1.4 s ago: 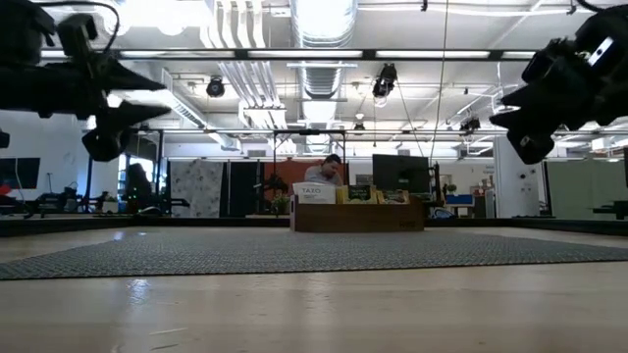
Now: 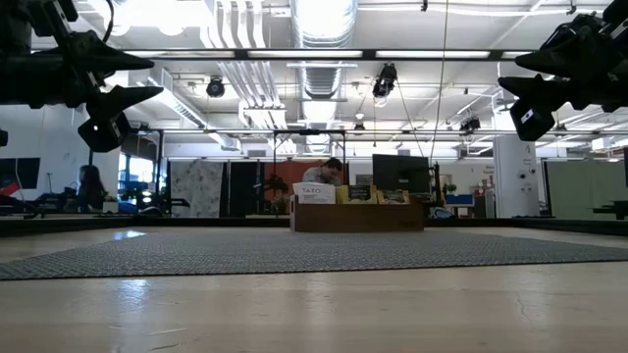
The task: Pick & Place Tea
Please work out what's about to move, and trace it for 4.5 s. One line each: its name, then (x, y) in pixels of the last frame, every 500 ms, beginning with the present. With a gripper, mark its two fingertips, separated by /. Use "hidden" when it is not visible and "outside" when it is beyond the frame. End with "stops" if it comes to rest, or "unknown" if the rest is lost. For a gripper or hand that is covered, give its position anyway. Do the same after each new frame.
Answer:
robot's left gripper: (162, 100)/(156, 77) (160, 102)/(148, 91) stops

